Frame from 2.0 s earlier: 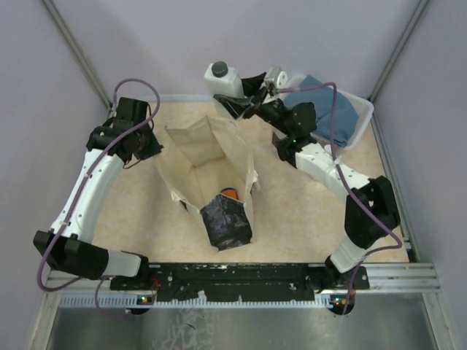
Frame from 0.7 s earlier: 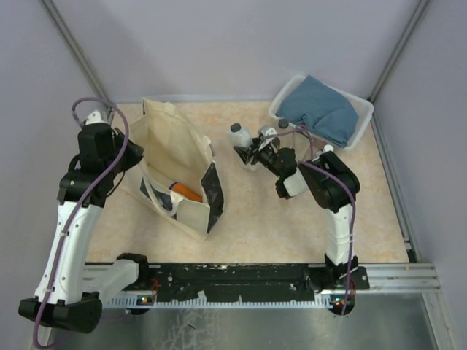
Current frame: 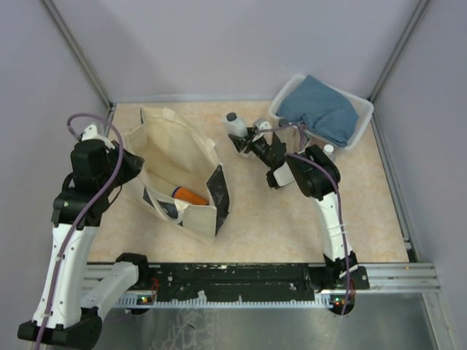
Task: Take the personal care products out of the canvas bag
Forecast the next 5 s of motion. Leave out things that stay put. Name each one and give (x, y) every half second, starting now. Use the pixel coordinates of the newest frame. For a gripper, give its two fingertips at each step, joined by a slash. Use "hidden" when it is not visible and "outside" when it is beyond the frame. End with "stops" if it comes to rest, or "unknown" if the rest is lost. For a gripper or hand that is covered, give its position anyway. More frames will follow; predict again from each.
cream canvas bag: (180, 173) (180, 173) (180, 174) (180, 176) (181, 178) (183, 184) (187, 188) (199, 187) (209, 176) (207, 182) (207, 182)
white bottle with dark cap: (238, 134) (243, 138) (247, 143) (249, 144) (250, 146) (250, 146) (250, 146) (250, 146) hidden hidden (250, 146)
orange and blue bottle: (192, 198) (192, 198) (192, 198) (190, 200) (190, 203) (191, 204) (192, 204) hidden hidden (220, 190) (219, 192)
robot's left gripper: (140, 160)/(142, 159) (142, 162)/(144, 161) (144, 161)/(146, 160) (148, 162)/(150, 161) (152, 172)/(153, 171) (151, 181)/(153, 180) (164, 202)/(165, 201) (162, 211)/(163, 209) (159, 188)/(160, 186) (160, 195)/(161, 194) (161, 199)/(164, 197)
robot's right gripper: (231, 133)/(239, 127) (232, 138)/(243, 130) (235, 142)/(249, 131) (244, 140)/(256, 130) (190, 126)/(190, 125) (175, 190)/(175, 190) (187, 190)/(192, 183) (205, 190)/(212, 184) (224, 150)/(234, 145) (189, 168)/(198, 158) (208, 201)/(217, 191)

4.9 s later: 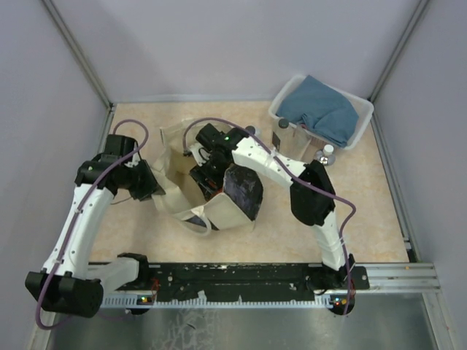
cream canvas bag: (207, 181) (207, 187) (208, 190) (208, 190) (203, 181) (203, 182) (203, 182) (201, 176) stops
orange and blue bottle: (220, 192) (215, 192) hidden hidden (213, 180) (213, 180) (213, 180) (214, 183) (212, 182) (212, 183) hidden
robot's left gripper: (160, 195)/(164, 193) (161, 207)/(164, 205) (163, 213)/(166, 211) (164, 213)/(167, 212) (163, 210)/(166, 208) (163, 207)/(166, 205) (163, 205)/(166, 203) (157, 197)/(162, 194) stops
robot's right gripper: (207, 200)/(217, 190) (205, 208)/(215, 197) (213, 220)/(224, 208) (225, 215)/(225, 215) (205, 181)/(205, 181) (175, 143)/(184, 133) (187, 176)/(194, 162) (199, 191)/(206, 175) (206, 182)/(215, 168) (212, 189)/(220, 176) (214, 197)/(222, 184)

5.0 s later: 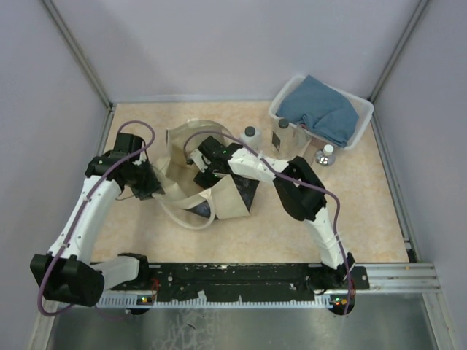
cream canvas bag: (204, 174) (204, 172) (196, 167) (193, 165) (181, 130) (168, 123) stops
orange and blue bottle: hidden (209, 183) (196, 165) (176, 126) (214, 77) (229, 75) (240, 75) (263, 76) (253, 93) (234, 108) (222, 116)
robot's left gripper: (156, 195)/(162, 192) (153, 194)/(161, 190) (147, 185)/(155, 181) (146, 171)/(154, 167) (137, 118)/(137, 118) (112, 113)/(133, 97) (97, 77)/(117, 59) (154, 116)/(166, 107) (189, 137)/(198, 138) (206, 137)/(213, 144) (221, 138)/(227, 145)
robot's right gripper: (214, 197)/(222, 184) (215, 195)/(222, 186) (194, 175)/(202, 166) (168, 133)/(178, 124) (204, 85)/(217, 77) (220, 82)/(234, 74) (226, 81)/(240, 78) (252, 74)/(258, 79) (244, 91)/(245, 95) (223, 109)/(223, 111) (212, 117)/(212, 119)

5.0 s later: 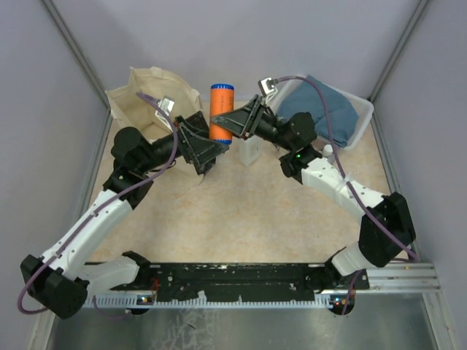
orange and blue bottle: (221, 117) (214, 125) (216, 123) (218, 128) (220, 135) (214, 120) (206, 152) (203, 164) (202, 170) (201, 171) (207, 164)
robot's left gripper: (222, 138)/(228, 145) (222, 136)/(228, 143) (223, 138)/(228, 142) (224, 143)/(228, 146) (222, 150)/(228, 152) (214, 138)/(221, 134) (205, 171)/(209, 157) (204, 180)/(206, 166) (205, 188)/(208, 174) (204, 190)/(205, 175) (204, 184)/(205, 168)
robot's right gripper: (211, 118)/(210, 120) (203, 127)/(202, 129) (204, 125)/(205, 125) (205, 132)/(211, 130) (223, 134)/(240, 129) (263, 162)/(287, 142) (243, 177)/(258, 153) (218, 180)/(226, 157) (209, 175)/(217, 153) (196, 169)/(200, 156) (201, 165)/(206, 151)

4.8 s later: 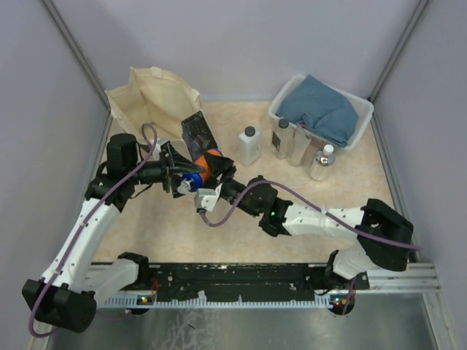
orange and blue bottle: (200, 171) (222, 150) (258, 150) (269, 154) stops
robot's left gripper: (204, 186)/(205, 171) (202, 175)/(199, 158) (198, 172)/(203, 159) (188, 173)/(198, 163) (185, 179)/(196, 170) (186, 185)/(197, 175) (187, 187)/(198, 177) (186, 183)/(198, 173) (201, 174)/(215, 166) (184, 166)/(205, 162) (170, 156)/(193, 153)
robot's right gripper: (199, 166)/(204, 153) (220, 155)/(229, 142) (250, 151)/(264, 142) (264, 156)/(277, 151) (257, 162)/(269, 158) (256, 156)/(268, 152) (253, 154)/(273, 147) (269, 153)/(294, 146) (322, 154)/(350, 159) (318, 176)/(344, 180) (313, 169)/(338, 169)

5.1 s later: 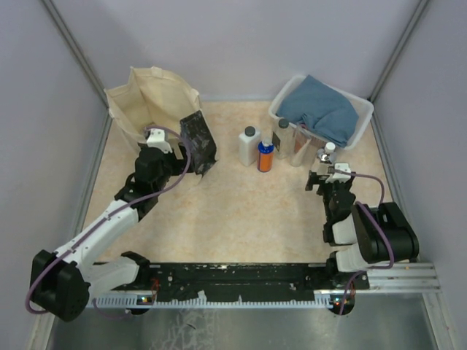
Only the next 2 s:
cream canvas bag: (163, 121) (161, 120) (153, 119) (142, 115) (139, 114)
robot's left gripper: (169, 155)/(193, 154) (166, 158)/(190, 158) (148, 160)/(173, 160) (142, 172)/(166, 171) (143, 164)/(167, 165)

